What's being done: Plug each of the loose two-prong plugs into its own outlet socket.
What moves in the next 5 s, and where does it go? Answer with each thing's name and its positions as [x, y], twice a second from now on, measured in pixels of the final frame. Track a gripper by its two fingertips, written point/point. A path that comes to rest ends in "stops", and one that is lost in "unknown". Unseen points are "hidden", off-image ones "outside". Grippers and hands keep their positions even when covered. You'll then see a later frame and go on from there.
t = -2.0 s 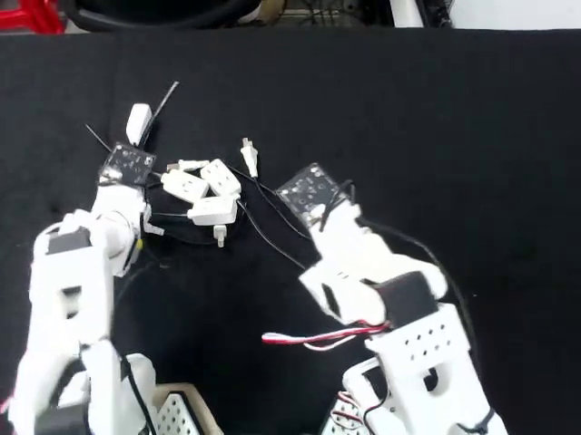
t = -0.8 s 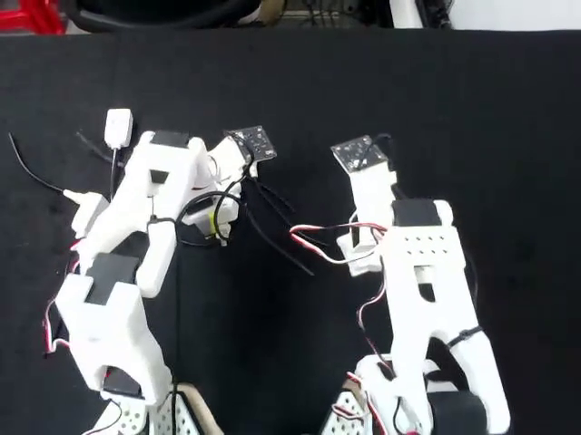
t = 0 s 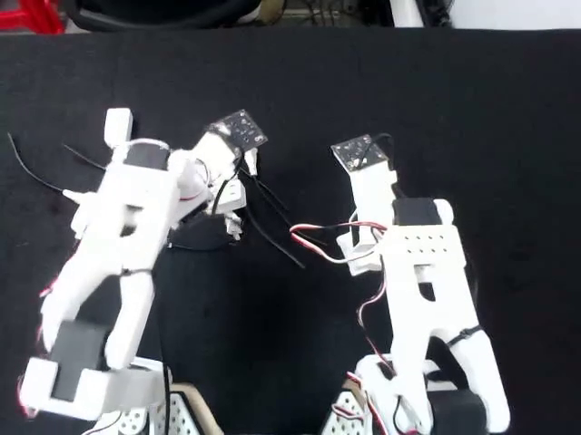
white outlet socket with black cord: hidden [211, 220] [214, 204] [214, 201] [213, 198] [212, 196] hidden hidden hidden [232, 289] [232, 289]
white outlet socket with black cord: [228, 189] [228, 189] [230, 174] hidden hidden hidden [215, 152] [215, 152] hidden hidden hidden
white two-prong plug with black cord: hidden [192, 155] [188, 142] [187, 140] [185, 138] [184, 137] [184, 137] [184, 137] [184, 137] [184, 137] hidden
white two-prong plug with black cord: [232, 223] [234, 222] [237, 208] [239, 205] [240, 202] [241, 201] [239, 202] [238, 201] hidden hidden hidden
white two-prong plug with black cord: hidden hidden hidden hidden hidden [141, 239] hidden [152, 261] stops
left gripper: [188, 195]/[209, 216] [209, 201]/[231, 227] [214, 187]/[235, 214] [212, 185]/[231, 211] [209, 184]/[226, 208] [204, 186]/[221, 209] [195, 223]/[214, 248] [209, 267]/[229, 295] [184, 277]/[208, 298] [125, 269]/[155, 279] [107, 270]/[131, 273]
right gripper: [362, 228]/[375, 226] [362, 228]/[375, 226] [362, 228]/[375, 226] [362, 228]/[375, 225] [362, 227]/[375, 224] [362, 227]/[375, 224] [362, 227]/[375, 224] [363, 225]/[376, 222] [324, 217]/[340, 210] [257, 206]/[279, 191] [227, 204]/[251, 188]

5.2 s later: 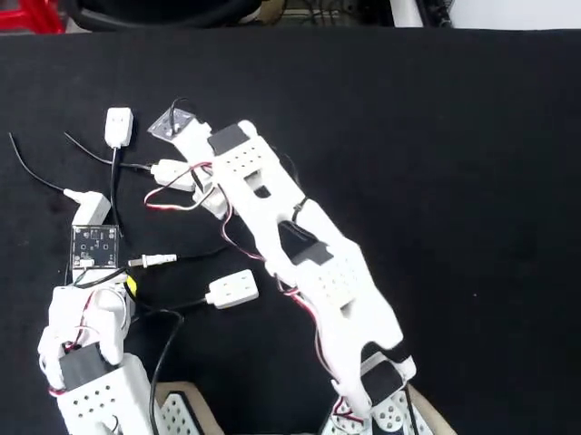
left gripper: [111, 272]/[130, 275] [115, 273]/[130, 275] [119, 272]/[132, 275] [123, 272]/[136, 275] [123, 273]/[136, 277] [124, 276]/[137, 280] stops
right gripper: [225, 207]/[249, 190] [230, 210]/[250, 195] [234, 206]/[247, 196] [263, 227]/[275, 218] [304, 270]/[316, 260] [307, 281]/[319, 273] [309, 292]/[322, 285] [308, 296]/[321, 288] [313, 293]/[325, 285] stops

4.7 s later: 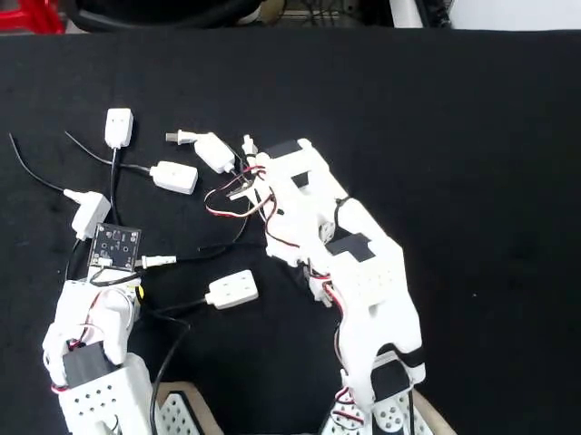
white two-prong plug with black cord: [320, 290] [322, 290] [321, 287] [291, 262] [234, 232] [224, 260] [232, 257] hidden hidden hidden hidden
left gripper: [124, 280]/[137, 285] [124, 280]/[137, 285] [124, 280]/[137, 285] [110, 265]/[132, 268] [97, 230]/[140, 231] [166, 212]/[209, 217] [157, 228]/[195, 234] [123, 272]/[141, 275] [126, 276]/[141, 280] [125, 274]/[140, 278] [123, 271]/[138, 275]
right gripper: [314, 292]/[327, 284] [315, 292]/[328, 284] [315, 289]/[328, 281] [287, 266]/[299, 258] [231, 240]/[243, 232] [222, 270]/[233, 260] [231, 269]/[243, 260] [240, 277]/[252, 268] [242, 279]/[254, 271] [248, 277]/[260, 270] [250, 279]/[263, 274]

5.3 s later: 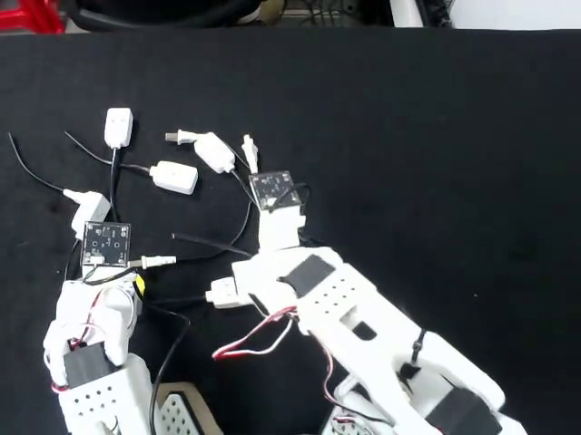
left gripper: [123, 271]/[138, 275] [123, 271]/[138, 275] [123, 271]/[138, 275] [158, 276]/[176, 293] [200, 266]/[224, 310] [216, 274]/[238, 322] [223, 270]/[249, 320] [220, 272]/[244, 314] [175, 269]/[202, 301] [100, 232]/[132, 251] [76, 205]/[113, 216]
right gripper: [252, 286]/[265, 282] [251, 289]/[263, 285] [242, 292]/[255, 285] [277, 271]/[300, 260] [347, 237]/[374, 231] [358, 232]/[383, 228] stops

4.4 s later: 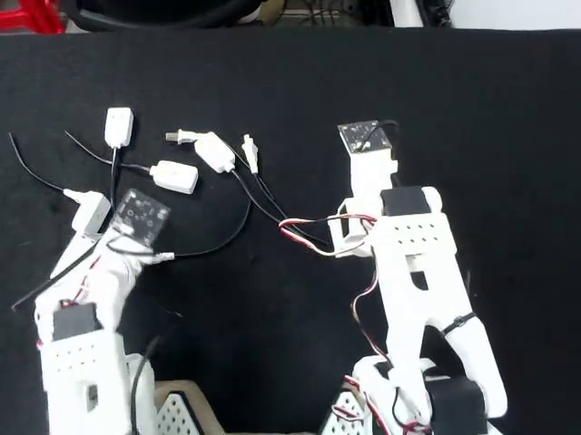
white outlet socket with black cord: [215, 152] [215, 152] [215, 152] [215, 152] [215, 152] [215, 152] [213, 155] [202, 150] [187, 118] [197, 219] [204, 283]
white two-prong plug with black cord: [251, 154] [251, 154] [251, 154] [251, 154] [251, 154] [251, 154] [248, 155] [240, 162] stops
left gripper: [105, 237]/[136, 257] [81, 210]/[117, 223] [71, 183]/[111, 189] [116, 157]/[155, 153] [162, 130]/[200, 118] [188, 140]/[222, 122] [198, 160]/[224, 142] [184, 149]/[212, 134] [172, 107]/[205, 98] [188, 206]/[217, 214] [191, 268]/[215, 285]
right gripper: [357, 232]/[382, 227] [357, 232]/[382, 227] [357, 232]/[382, 228] [357, 233]/[382, 229] [357, 234]/[382, 230] [357, 235]/[382, 230] [357, 235]/[382, 230] [357, 235]/[382, 230] [357, 235]/[382, 230] [357, 236]/[382, 231] [346, 236]/[370, 230]

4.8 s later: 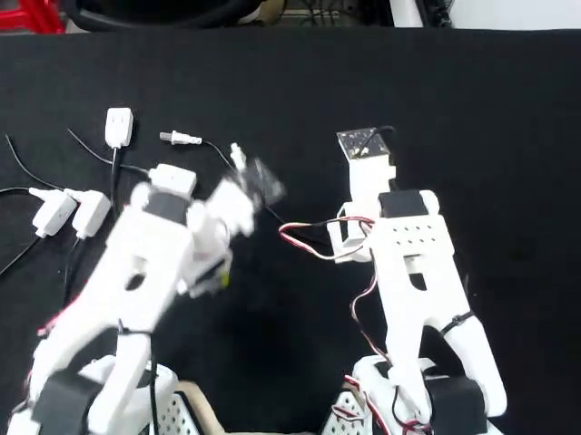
white outlet socket with black cord: [203, 279] [205, 289] [206, 298] [208, 308] stops
white two-prong plug with black cord: [240, 162] hidden hidden hidden hidden hidden [277, 208] [307, 217] [327, 222] hidden hidden
left gripper: [198, 266]/[224, 284] [180, 273]/[202, 288] [162, 280]/[181, 292] [143, 287]/[159, 295] stops
right gripper: [357, 237]/[382, 232] [329, 236]/[353, 228] [301, 235]/[323, 224] [272, 235]/[293, 220] [288, 231]/[300, 222] [309, 232]/[316, 225] [333, 236]/[340, 229] [381, 239]/[387, 232] [385, 229]/[402, 227] [351, 218]/[372, 226] [331, 214]/[347, 229]

